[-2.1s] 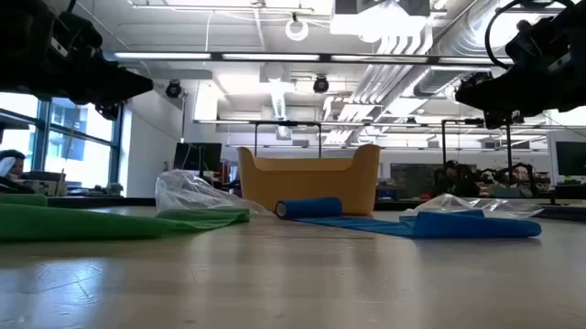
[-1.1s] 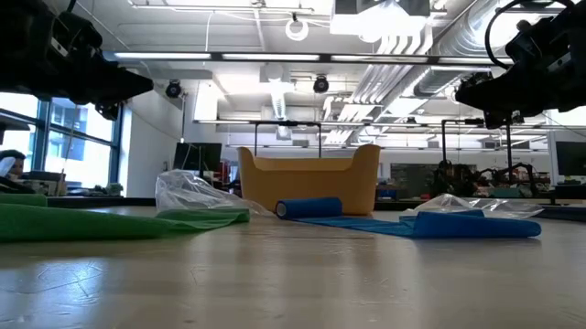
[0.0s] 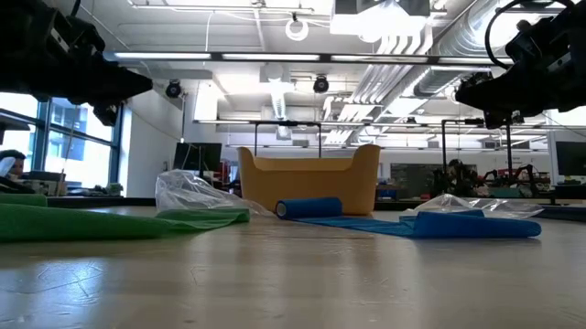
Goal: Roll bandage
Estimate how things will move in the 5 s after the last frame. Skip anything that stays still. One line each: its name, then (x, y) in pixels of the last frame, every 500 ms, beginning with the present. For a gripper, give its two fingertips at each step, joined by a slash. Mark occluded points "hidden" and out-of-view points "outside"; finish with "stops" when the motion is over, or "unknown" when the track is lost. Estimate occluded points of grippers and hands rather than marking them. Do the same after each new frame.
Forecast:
blue bandage roll: (403, 222) (403, 222) (403, 222) (403, 222) (403, 222) (403, 222) (403, 222) (396, 221) (383, 220) stops
robot's right gripper: (456, 98)/(456, 98) (444, 93)/(444, 93) (457, 9)/(457, 9) (417, 59)/(417, 59) (340, 67)/(340, 67) (364, 164)/(362, 167) (345, 210)/(346, 209) (333, 211)/(331, 212) (331, 210)/(327, 209) (326, 195)/(327, 204) (311, 188)/(316, 203)

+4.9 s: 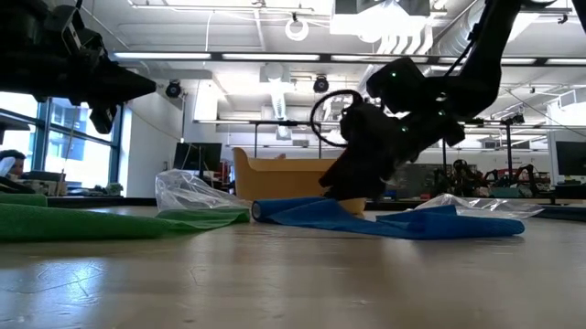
blue bandage roll: (382, 220) (373, 220) (348, 216) (310, 197) (322, 154) (366, 100) (416, 62) (392, 66) (385, 66) stops
robot's left gripper: (158, 89)/(158, 88) (158, 89)/(158, 89) (159, 94)/(159, 94) (162, 72)/(162, 72) (194, 23)/(194, 23) outside outside outside outside outside outside
robot's right gripper: (319, 187)/(322, 201) (300, 206)/(307, 219) (297, 204)/(297, 205) (288, 161)/(288, 161) (319, 57)/(319, 57) outside outside outside outside outside outside

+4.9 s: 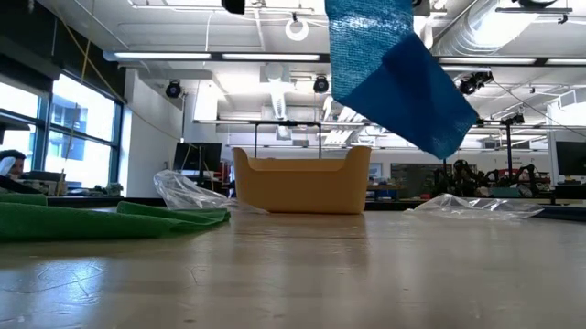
blue bandage roll: (393, 60) (361, 66) (351, 70) (346, 74) (342, 77) (334, 56) (327, 30) (314, 39) (325, 65) (368, 105) (363, 119)
robot's left gripper: outside outside outside outside (265, 16)/(265, 17) (238, 75)/(238, 75) (222, 62)/(222, 62) (219, 79)/(219, 79) (237, 123)/(237, 123) (296, 172)/(296, 172) (302, 214)/(300, 215)
robot's right gripper: outside outside (384, 29)/(376, 42) (369, 101)/(363, 108) (389, 96)/(389, 96) outside outside outside outside outside outside

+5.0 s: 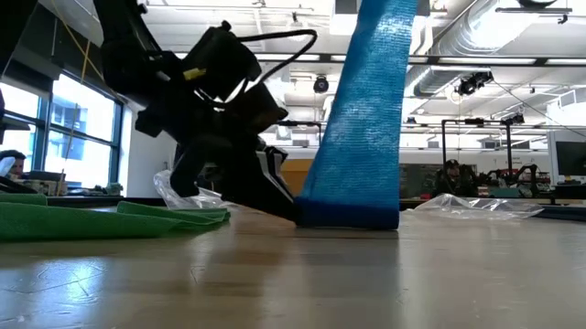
blue bandage roll: (363, 119) (362, 121) (357, 118) (353, 115) (360, 114) (359, 114) (355, 119) (335, 128) (325, 122) (320, 127) (335, 117)
robot's left gripper: (302, 214)/(300, 215) (311, 204)/(307, 206) (311, 209)/(307, 212) (310, 219)/(307, 222) (309, 220)/(309, 220) (300, 231)/(299, 231) (296, 235)/(296, 236) (264, 229)/(264, 229) (245, 145)/(245, 145) (241, 121)/(241, 121) (267, 68)/(267, 68)
robot's right gripper: outside outside outside outside outside outside outside outside (369, 52)/(369, 52) (375, 132)/(375, 133) (379, 133)/(378, 132)

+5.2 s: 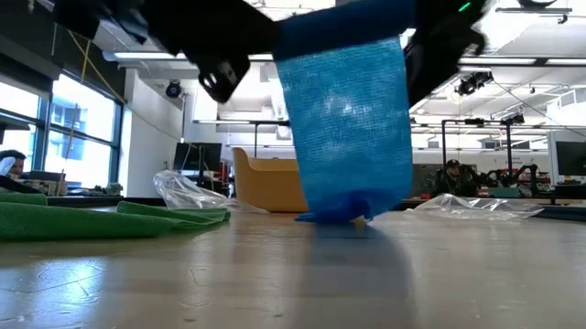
blue bandage roll: (346, 110) (324, 104) (320, 109) (320, 107) (320, 105) (321, 103) (324, 99) (353, 117) (358, 110) (365, 102) (345, 105)
robot's left gripper: (283, 35)/(283, 35) (264, 19)/(264, 19) (260, 29)/(260, 29) (259, 28)/(259, 28) (259, 25)/(259, 25) (260, 20)/(260, 20) (268, 3)/(268, 2) (255, 45)/(251, 30) outside outside outside
robot's right gripper: (407, 106)/(401, 106) outside (360, 15)/(354, 26) (359, 5)/(353, 18) outside/(355, 3) outside outside (369, 19)/(369, 19) outside outside outside

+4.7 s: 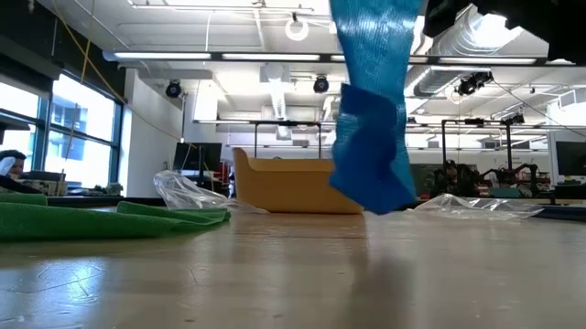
blue bandage roll: (375, 99) (326, 109) (327, 108) (328, 108) (329, 108) (332, 108) (335, 108) (335, 108) (314, 108) (282, 114) (375, 88)
robot's right gripper: outside outside outside outside outside outside outside outside outside (433, 10)/(415, 28) outside/(480, 4)

